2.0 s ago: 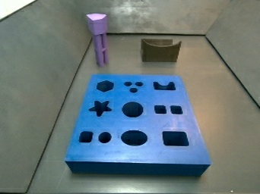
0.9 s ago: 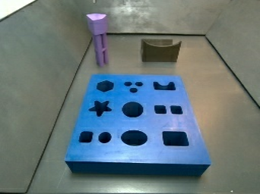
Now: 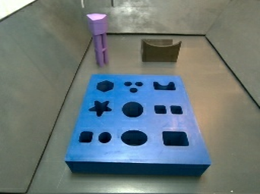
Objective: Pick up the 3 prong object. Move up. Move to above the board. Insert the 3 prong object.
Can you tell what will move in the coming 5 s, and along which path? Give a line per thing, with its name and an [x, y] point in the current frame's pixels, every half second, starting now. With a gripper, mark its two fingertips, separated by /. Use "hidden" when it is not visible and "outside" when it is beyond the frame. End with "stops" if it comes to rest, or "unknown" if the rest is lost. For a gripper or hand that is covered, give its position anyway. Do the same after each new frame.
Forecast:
purple three-prong peg: [100, 39] [100, 39] [98, 40] [96, 40] [94, 41] [94, 42] [94, 39] [95, 24] [98, 10] [101, 4] [106, 3]
gripper: [112, 7]/[86, 8] [108, 13]/[83, 16] [106, 18]/[81, 23] [106, 27]/[81, 32] [99, 29]/[88, 31] [99, 30]/[88, 32] [99, 28]/[87, 31] [97, 12]/[85, 14] outside outside outside

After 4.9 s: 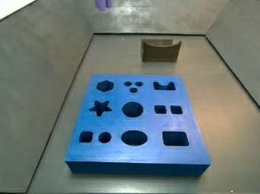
purple three-prong peg: [104, 2] [113, 5] [119, 7] [120, 8] [123, 10] [131, 15] [132, 17] [132, 23] [135, 31] [134, 42] [133, 48]
gripper: outside outside outside outside outside outside outside outside [146, 8]/[130, 10] [143, 23]/[129, 27] [141, 30]/[128, 33]

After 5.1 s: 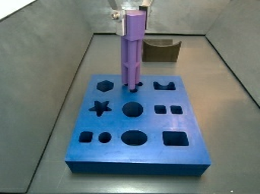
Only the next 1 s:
gripper: [141, 31]/[127, 34] [142, 34]/[128, 38] [145, 35]/[132, 38]

